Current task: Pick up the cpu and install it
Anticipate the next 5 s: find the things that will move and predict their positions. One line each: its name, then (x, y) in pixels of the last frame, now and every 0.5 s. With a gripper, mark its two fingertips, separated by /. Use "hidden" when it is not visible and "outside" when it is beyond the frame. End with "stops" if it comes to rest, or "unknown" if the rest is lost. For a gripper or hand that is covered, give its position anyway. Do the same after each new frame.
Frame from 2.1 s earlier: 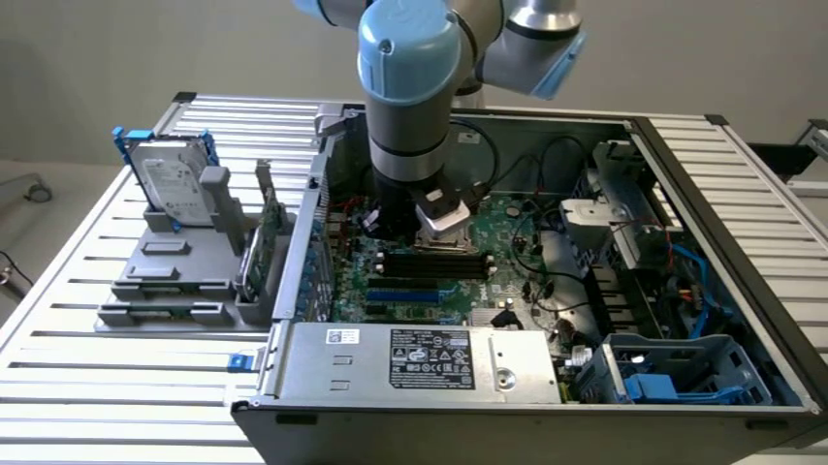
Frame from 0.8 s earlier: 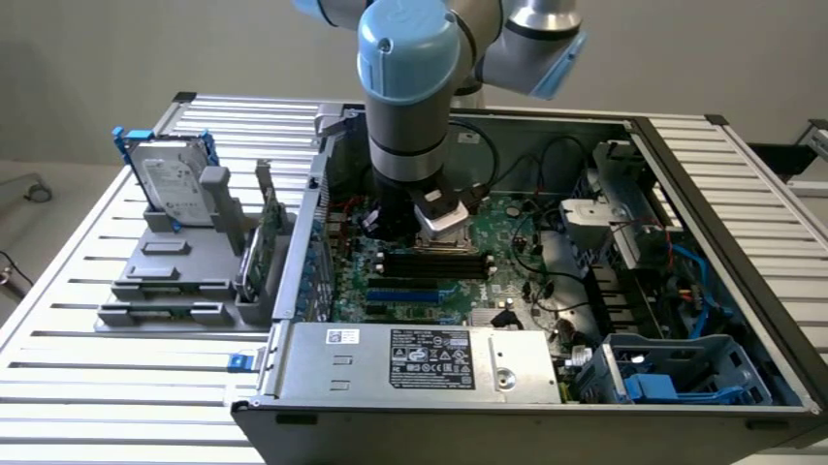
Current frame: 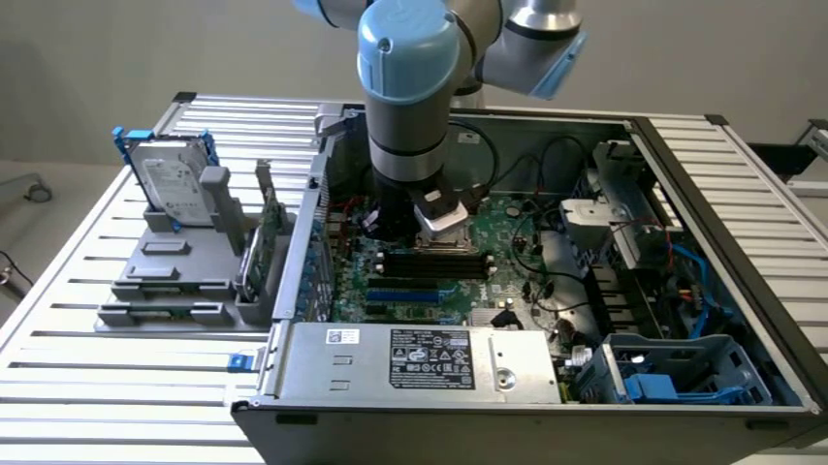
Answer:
gripper: (409, 242)/(409, 242) (409, 243)/(409, 243) (409, 243)/(409, 243) (409, 243)/(409, 243) (409, 243)/(409, 243) (409, 242)/(409, 242) (409, 238)/(409, 238) (409, 236)/(409, 236) (409, 234)/(410, 234) (410, 229)/(410, 229) (410, 221)/(411, 221)

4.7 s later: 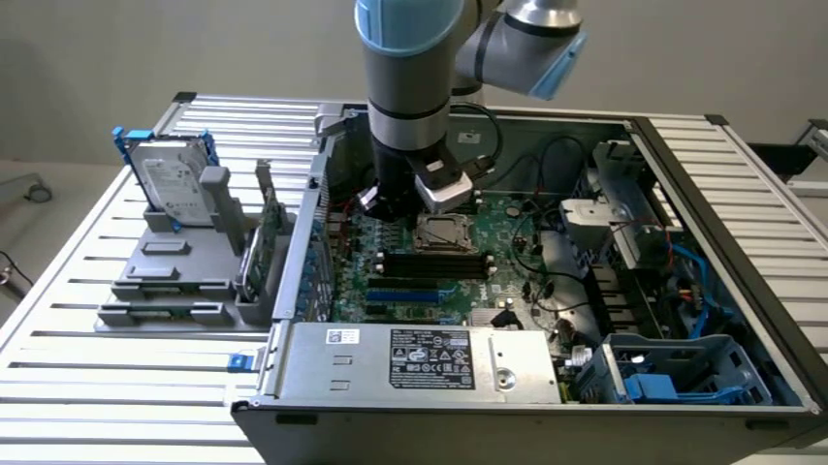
gripper: (410, 225)/(410, 225) (411, 219)/(412, 219) (412, 216)/(413, 216) (416, 219)/(416, 219) (419, 220)/(420, 220) (419, 222)/(420, 222) (419, 227)/(419, 226) (419, 231)/(419, 231) (419, 236)/(419, 236) (418, 239)/(418, 239) (416, 242)/(416, 242)

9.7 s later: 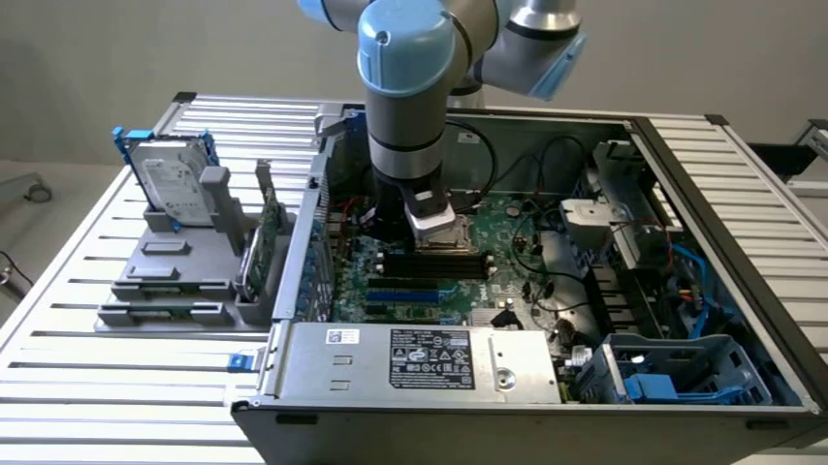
gripper: (408, 248)/(409, 248) (408, 248)/(409, 248) (408, 247)/(409, 246) (408, 245)/(409, 245) (409, 240)/(409, 240) (409, 230)/(409, 230) (409, 220)/(409, 220) (409, 212)/(409, 212) (408, 205)/(409, 205) stops

